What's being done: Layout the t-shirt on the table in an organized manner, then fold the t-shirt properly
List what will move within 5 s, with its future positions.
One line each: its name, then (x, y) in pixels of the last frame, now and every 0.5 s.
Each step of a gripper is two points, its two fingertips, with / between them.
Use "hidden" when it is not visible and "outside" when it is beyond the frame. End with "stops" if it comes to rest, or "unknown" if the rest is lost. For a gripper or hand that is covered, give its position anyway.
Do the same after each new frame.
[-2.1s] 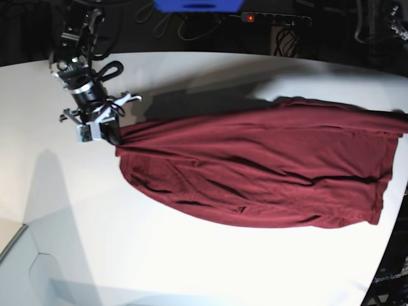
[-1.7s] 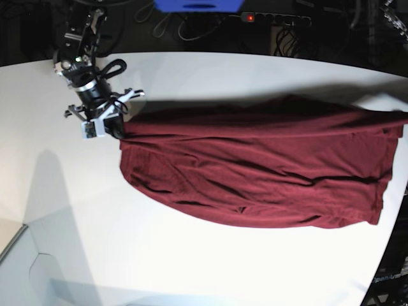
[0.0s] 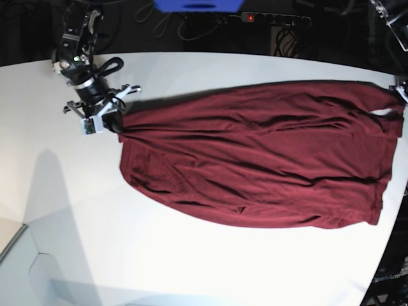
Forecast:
dark red long-sleeved t-shirt: (272, 153) (271, 152) (271, 152) (271, 152) (273, 150) (275, 148) (275, 148) (277, 146) (281, 144) (286, 143) (288, 143)
robot's left gripper: outside/(397, 97) outside (352, 175)/(335, 170) (350, 149)/(349, 149) (367, 135)/(367, 134) (370, 143)/(369, 143) (358, 167)/(358, 167) (382, 155)/(381, 155) (387, 165)/(387, 165) (385, 162)/(379, 161) outside/(392, 162)
robot's right gripper: (121, 132)/(118, 132) (118, 131)/(98, 134) (88, 141)/(66, 140) (133, 179)/(133, 179) (134, 158)/(133, 159) (124, 165)/(123, 165) (165, 199)/(164, 199) (147, 180)/(147, 180) (100, 177)/(100, 177) (120, 191)/(120, 191) (165, 184)/(164, 184)

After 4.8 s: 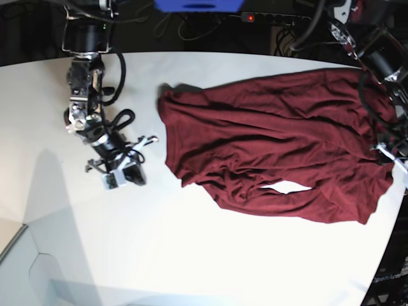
dark red long-sleeved t-shirt: (288, 143) (288, 143) (280, 143) (257, 144) (251, 145) (251, 145) (251, 144) stops
robot's left gripper: (395, 162)/(378, 162) outside/(398, 171) outside/(393, 179) (392, 180)/(376, 184) (349, 176)/(333, 177) (373, 151)/(358, 151) (397, 162)/(379, 159) (351, 220)/(334, 220) (328, 229)/(310, 233) (339, 200)/(322, 202) (359, 183)/(344, 188)
robot's right gripper: (142, 185)/(141, 185) (191, 186)/(190, 186) (158, 171)/(158, 171) (102, 171)/(102, 172) (108, 180)/(107, 180) (109, 178)/(108, 178) (115, 177)/(115, 177) (119, 165)/(118, 166) (120, 153)/(120, 153) stops

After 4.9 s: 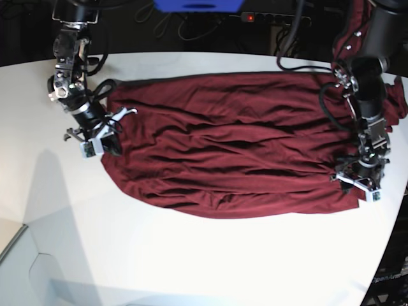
robot's left gripper: (358, 184)/(342, 189) (353, 198)/(335, 200) (340, 199)/(323, 201) (333, 192)/(319, 193) (332, 211)/(331, 211) (333, 242)/(331, 242) (359, 245)/(358, 245) (342, 230)/(341, 230) (308, 220)/(307, 220) (324, 240)/(308, 239) (338, 193)/(325, 193)
robot's right gripper: (120, 156)/(119, 156) (122, 151)/(122, 151) (122, 150)/(121, 150) (122, 149)/(121, 149) (122, 148)/(121, 149) (122, 149)/(121, 149) (122, 149)/(121, 149) (121, 145)/(121, 145) stops

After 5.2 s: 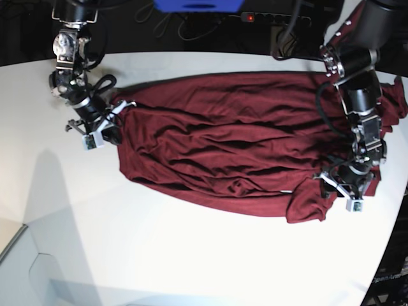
dark red long-sleeved t-shirt: (258, 141) (259, 142) (260, 144) (260, 144) (260, 144) (260, 144) (250, 147) (237, 150) (236, 150) (234, 150) (247, 146)
robot's left gripper: (335, 197)/(322, 197) (329, 200)/(328, 200) (356, 223)/(355, 224) (375, 207)/(363, 211) (365, 205)/(352, 207) (350, 172)/(335, 172) (342, 157)/(329, 157) (350, 185)/(336, 186) (351, 165)/(338, 165) (365, 146)/(353, 146) (389, 156)/(376, 158)
robot's right gripper: (120, 145)/(120, 145) (120, 142)/(120, 143) (120, 142)/(120, 142) (120, 142)/(120, 142) (117, 186)/(116, 186) (172, 185)/(172, 185) (129, 191)/(129, 191) (102, 193)/(102, 194) (108, 197)/(108, 197) (110, 192)/(109, 192) (110, 186)/(110, 186)

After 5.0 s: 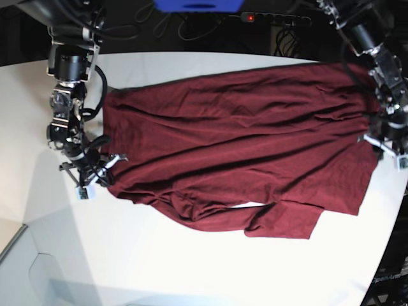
dark red long-sleeved t-shirt: (247, 146) (247, 146) (243, 148) (238, 149) stops
robot's left gripper: (389, 156)/(376, 158) (349, 186)/(336, 187) (352, 189)/(340, 191) (349, 190)/(337, 192) (345, 220)/(333, 224) (298, 212)/(295, 213) (300, 225)/(300, 225) (293, 223)/(293, 223) (341, 214)/(341, 214) (357, 218)/(357, 218) (354, 198)/(354, 198)
robot's right gripper: (110, 186)/(110, 186) (126, 192)/(126, 192) (132, 194)/(132, 195) (110, 202)/(110, 202) (106, 210)/(105, 210) (108, 198)/(107, 198) (109, 191)/(108, 191) (109, 188)/(109, 188) (109, 188)/(109, 188) (109, 192)/(108, 193) (111, 198)/(111, 198)

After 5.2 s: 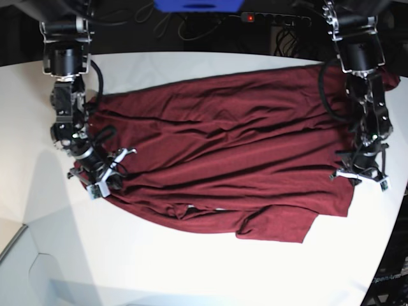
dark red long-sleeved t-shirt: (235, 150) (235, 153) (233, 157) (229, 157) (226, 155) (220, 149) (219, 148) stops
robot's left gripper: (352, 186)/(352, 186) (341, 179)/(341, 179) (340, 187)/(339, 187) (345, 193)/(345, 193) (357, 151)/(357, 151) (358, 150)/(357, 150) (346, 133)/(346, 133) (345, 147)/(345, 147) (362, 152)/(362, 152) (365, 175)/(365, 175) (360, 180)/(359, 180)
robot's right gripper: (121, 189)/(120, 189) (126, 186)/(126, 186) (110, 194)/(110, 194) (91, 173)/(90, 174) (106, 137)/(106, 137) (82, 119)/(82, 119) (83, 120)/(82, 120) (83, 120)/(83, 120) (84, 121)/(83, 121) (84, 121)/(83, 121) (92, 121)/(91, 121)

